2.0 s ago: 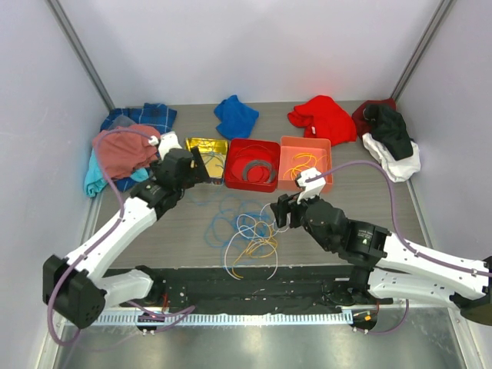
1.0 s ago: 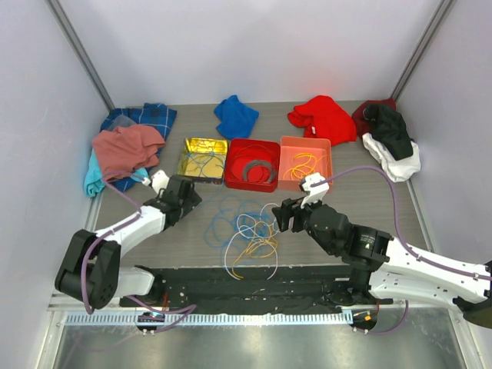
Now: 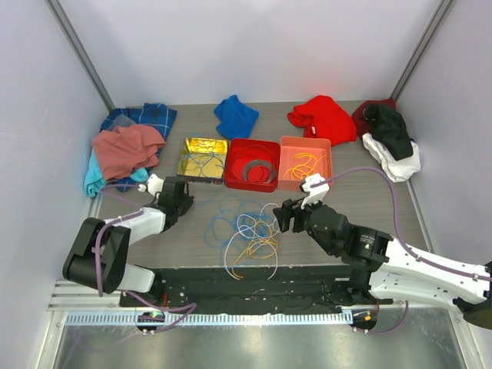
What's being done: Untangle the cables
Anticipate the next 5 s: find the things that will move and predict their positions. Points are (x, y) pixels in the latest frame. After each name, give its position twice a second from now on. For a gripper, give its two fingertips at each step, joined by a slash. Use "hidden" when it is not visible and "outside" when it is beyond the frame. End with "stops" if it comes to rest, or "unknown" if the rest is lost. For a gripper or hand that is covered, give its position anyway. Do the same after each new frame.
blue cable: (204, 171) (202, 163) (210, 159) (207, 158) (205, 160) (205, 162) (206, 162) (207, 160) stops
robot's left gripper: (189, 199)/(189, 199) (181, 162)/(181, 162) (196, 144)/(196, 144) (185, 125)/(185, 125) (173, 126)/(174, 126) (196, 140)/(196, 140) (211, 157)/(211, 157) (201, 148)/(202, 148) (192, 158)/(207, 152) (182, 162)/(203, 153) (214, 207)/(233, 204)

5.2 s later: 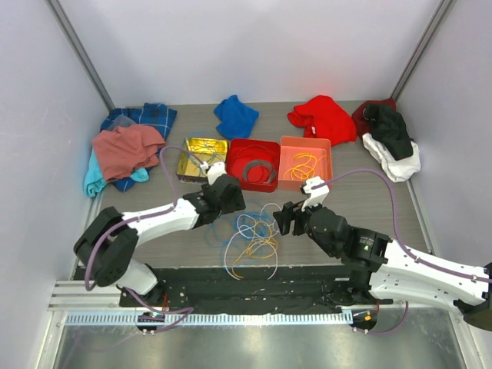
blue cable: (240, 217) (240, 216) (240, 214) (225, 185) (195, 128) (167, 79) (188, 117) (191, 125) (196, 147) (202, 157) (209, 164)
robot's left gripper: (223, 204)/(242, 200) (240, 203)/(246, 202) (241, 193)/(241, 193) (198, 104)/(199, 104) (175, 49)/(175, 48) (131, 2)/(132, 2) (164, 30)/(165, 29) (169, 64)/(169, 64) (178, 93)/(178, 93) (186, 111)/(186, 111) (200, 140)/(200, 140)

